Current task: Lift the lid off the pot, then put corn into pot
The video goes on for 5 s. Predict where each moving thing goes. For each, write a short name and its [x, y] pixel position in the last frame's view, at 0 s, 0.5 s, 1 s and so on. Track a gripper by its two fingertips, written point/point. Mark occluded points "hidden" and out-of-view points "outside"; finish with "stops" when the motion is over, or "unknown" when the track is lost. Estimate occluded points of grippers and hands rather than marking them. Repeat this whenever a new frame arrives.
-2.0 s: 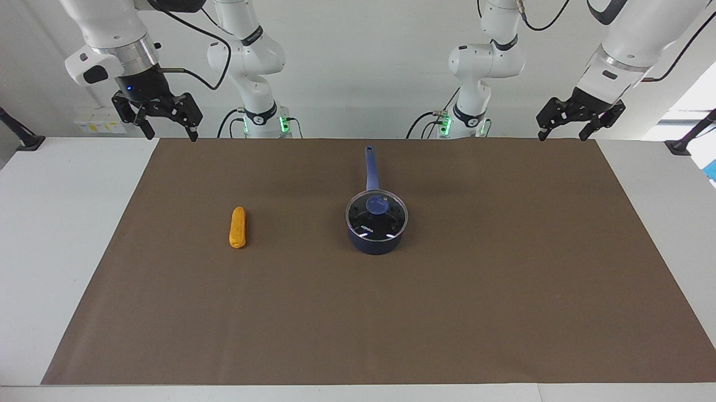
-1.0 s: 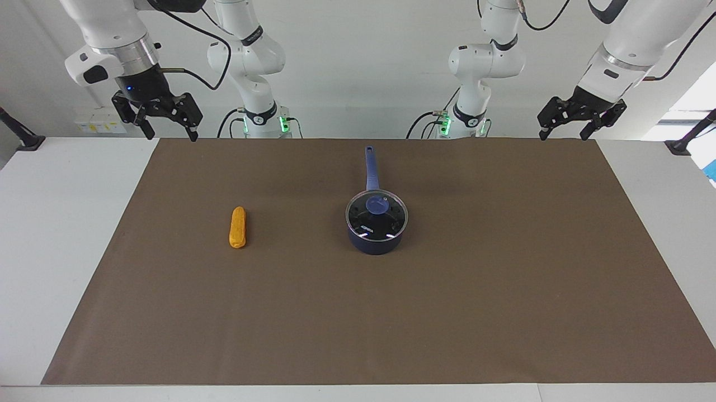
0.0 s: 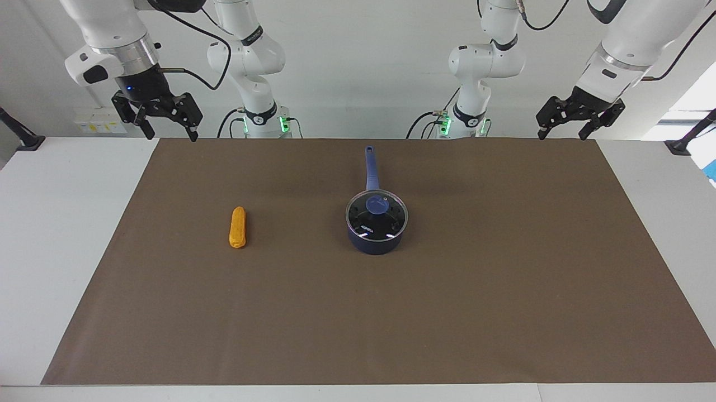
glass lid with blue knob: [376, 214] [376, 214] [376, 214] [376, 214] [376, 214] [376, 214] [376, 214] [378, 211] [384, 207] [434, 196] [474, 198]
robot's left gripper: [544, 136]/[583, 136] [518, 135]/[558, 138] [453, 152]/[491, 157] [407, 179]/[442, 182] [359, 203]/[392, 204] [356, 212]/[388, 212] [360, 207]/[391, 206] [366, 210]/[386, 209] [379, 201]/[400, 199] [438, 187]/[460, 186] [472, 192]/[493, 192]

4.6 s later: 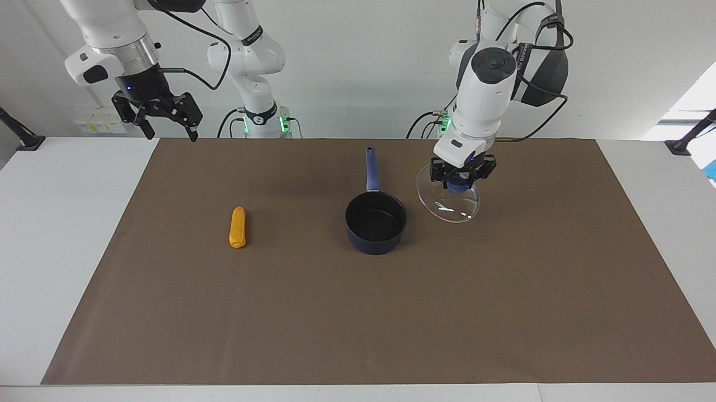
glass lid with blue knob: [447, 193] [484, 200] [502, 213] [511, 226] stops
yellow corn cob: [237, 227] [237, 227] [237, 227] [237, 227] [237, 227] [237, 228] [235, 231] [229, 235] [258, 224] [320, 217] [361, 213]
robot's left gripper: [448, 187]/[470, 186] [484, 195]/[505, 195] [511, 217]/[530, 219] [509, 220]/[540, 223] [526, 209]/[561, 209] [550, 172]/[588, 170] [556, 152]/[594, 151] stops
robot's right gripper: [153, 136]/[193, 138] [153, 136]/[193, 138] [160, 141]/[200, 142] [199, 208]/[235, 207] [221, 229]/[254, 228] [226, 232]/[256, 231] [228, 233]/[246, 232] [226, 235]/[239, 235] [248, 221]/[263, 222] [316, 217]/[331, 219] [356, 212]/[370, 213]

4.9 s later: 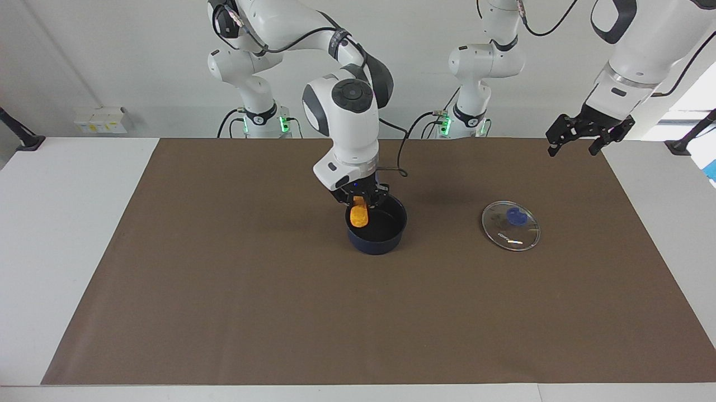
yellow corn cob: [359, 211] [374, 223] [376, 223] [380, 227] stops
robot's right gripper: [353, 210]/[367, 212] [368, 222]/[381, 223] [370, 221]/[383, 222] [369, 224]/[386, 225] [362, 222]/[389, 225] [311, 215]/[346, 219] [246, 185]/[283, 188] [196, 150]/[236, 151] [171, 131]/[211, 133] [171, 131]/[212, 130] [164, 130]/[206, 131]

